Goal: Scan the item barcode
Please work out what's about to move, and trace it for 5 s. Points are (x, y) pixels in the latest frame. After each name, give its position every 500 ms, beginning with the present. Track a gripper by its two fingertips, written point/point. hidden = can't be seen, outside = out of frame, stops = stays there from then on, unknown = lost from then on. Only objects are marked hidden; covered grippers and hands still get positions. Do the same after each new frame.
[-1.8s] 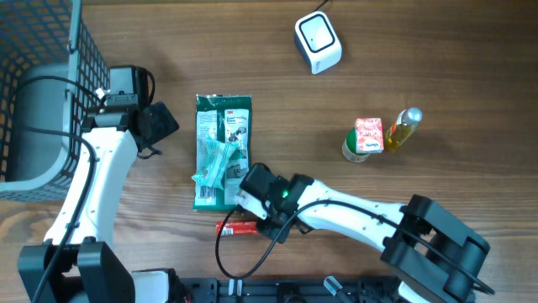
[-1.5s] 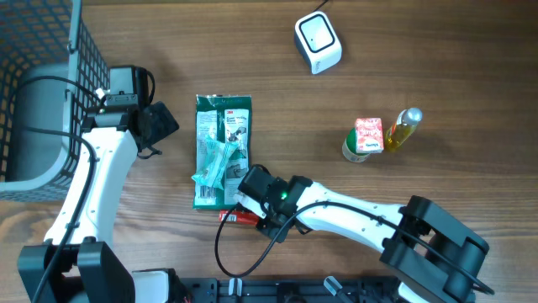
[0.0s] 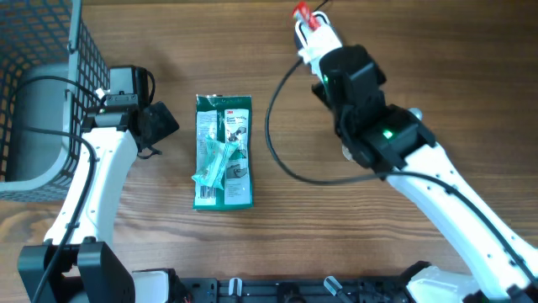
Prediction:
red stick sachet: (309, 20) (324, 26) (333, 27) (343, 35) (339, 33) (321, 33) (293, 90) (298, 151) (310, 157) (315, 163) (315, 167)
robot's right gripper: (344, 50)/(344, 50) (338, 37)/(338, 37) (346, 35)/(347, 35) (354, 40)/(354, 39) (347, 46)/(347, 46) (336, 21)/(336, 21) (313, 94)/(313, 94) (306, 163)/(307, 162) (317, 172)/(317, 172) (308, 163)/(337, 165) (247, 170)/(273, 169)

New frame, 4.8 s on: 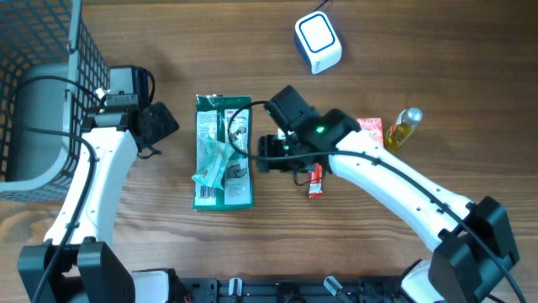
small light teal packet: (215, 162) (215, 162) (215, 162) (215, 162) (215, 161) (214, 158) (224, 147) (238, 151) (251, 163) (248, 167) (244, 171)
robot's left gripper: (125, 146)/(163, 124) (125, 146)/(163, 124) (125, 146)/(163, 124) (125, 146)/(163, 124) (125, 146)/(163, 124) (125, 146)/(163, 124) (125, 146)/(163, 124) (125, 146)/(163, 124) (125, 146)/(163, 124) (125, 146)/(163, 124) (145, 140)/(180, 118)
robot's right gripper: (257, 162)/(284, 163) (244, 172)/(270, 171) (236, 171)/(262, 170) (217, 180)/(243, 179) (213, 166)/(228, 169) (215, 160)/(225, 163) (227, 156)/(228, 156) (248, 157)/(249, 157) (259, 167)/(260, 167) (252, 176)/(253, 176) (250, 178)/(251, 178)

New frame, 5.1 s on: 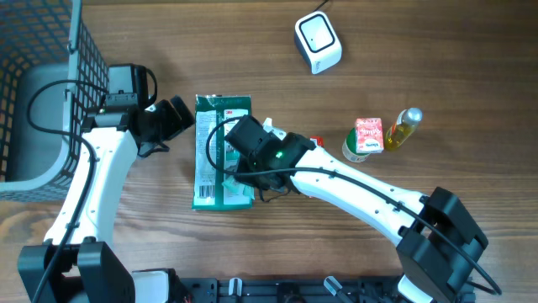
small light teal packet: (243, 172) (249, 174) (255, 176) (259, 177) (259, 177) (259, 177) (259, 177) (259, 177) (259, 177) (259, 176) (259, 172)
robot's left gripper: (156, 139)/(190, 117) (163, 141)/(196, 119) (176, 142)/(179, 140) (229, 165)/(229, 165) (234, 180)/(234, 180) (236, 187)/(237, 187) (234, 195)/(246, 191) (240, 195)/(252, 192) (245, 194)/(256, 191) (247, 192)/(254, 190) (250, 184)/(250, 184)
robot's right gripper: (249, 175)/(250, 175) (247, 174)/(254, 176) (254, 159)/(271, 163) (269, 154)/(270, 154) (263, 152)/(263, 152) (269, 152)/(269, 152) (268, 152)/(275, 151) (269, 154)/(277, 154) (269, 154)/(277, 153) (265, 155)/(280, 153) (266, 152)/(284, 152)

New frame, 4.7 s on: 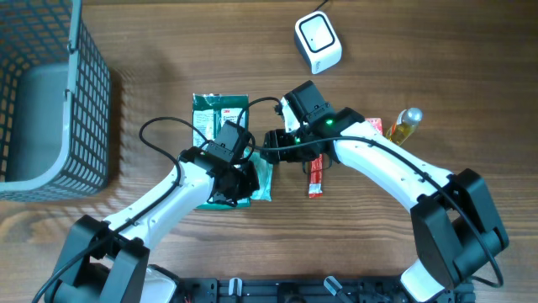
small light teal packet: (260, 175) (259, 169) (272, 173) (267, 173) (266, 173) stops
robot's left gripper: (250, 189)/(250, 189) (251, 183)/(251, 183) (264, 184)/(264, 184) (258, 186)/(258, 186) (257, 187)/(257, 187) (256, 187)/(256, 187) (239, 190)/(239, 190) (239, 177)/(239, 177) (255, 168)/(255, 168) (247, 168)/(247, 168) (226, 167)/(226, 167)
robot's right gripper: (262, 154)/(284, 153) (272, 152)/(282, 152) (277, 153)/(277, 153) (275, 154)/(275, 154) (270, 155)/(270, 155) (269, 164)/(269, 164) (269, 166)/(270, 166) (270, 166)/(270, 166) (270, 165)/(270, 165) (268, 165)/(271, 165) (261, 163)/(272, 165)

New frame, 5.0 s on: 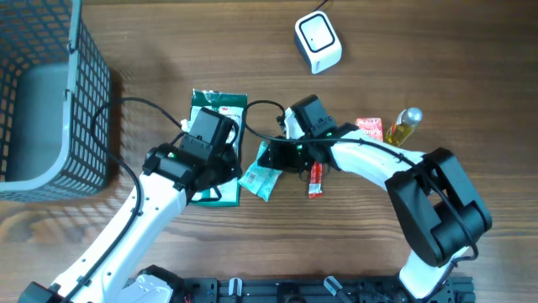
small light teal packet: (263, 172) (271, 170) (272, 169) (274, 170) (275, 170) (275, 170) (275, 170) (274, 170) (271, 168) (268, 168) (266, 167)
robot's left gripper: (226, 167)/(226, 167) (223, 173)/(223, 173) (225, 178)/(225, 178) (241, 184)/(241, 184) (242, 186)/(242, 186) (244, 186)/(244, 186) (252, 174)/(252, 174) (251, 180)/(251, 180) stops
robot's right gripper: (261, 163)/(272, 165) (278, 153)/(307, 158) (281, 153)/(316, 158) (281, 153)/(316, 158) (281, 153)/(316, 158) (281, 153)/(316, 158) (277, 155)/(311, 160) (275, 154)/(306, 159) (276, 156)/(292, 160) (268, 160)/(282, 163) (273, 161)/(276, 161)

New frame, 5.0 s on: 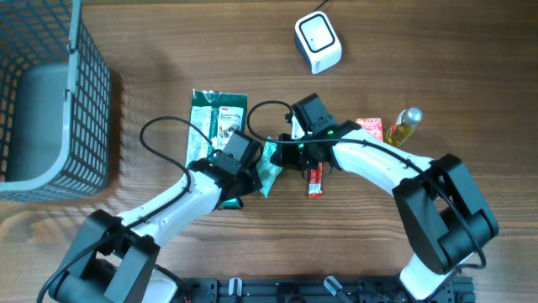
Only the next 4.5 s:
small light teal packet: (266, 167) (265, 167) (264, 167) (264, 167) (264, 167) (266, 166) (270, 163) (293, 109) (318, 51) hidden
robot's left gripper: (248, 181)/(248, 181) (221, 144)/(222, 144) (198, 147)/(208, 146) (182, 152)/(222, 151) stops
robot's right gripper: (273, 161)/(276, 161) (273, 161)/(276, 161) (273, 161)/(277, 161) (273, 161)/(277, 162) (273, 161)/(277, 162) (274, 162)/(277, 163) (275, 165)/(279, 165) (310, 85)/(315, 84) (328, 29)/(333, 27) (333, 7)/(337, 5)

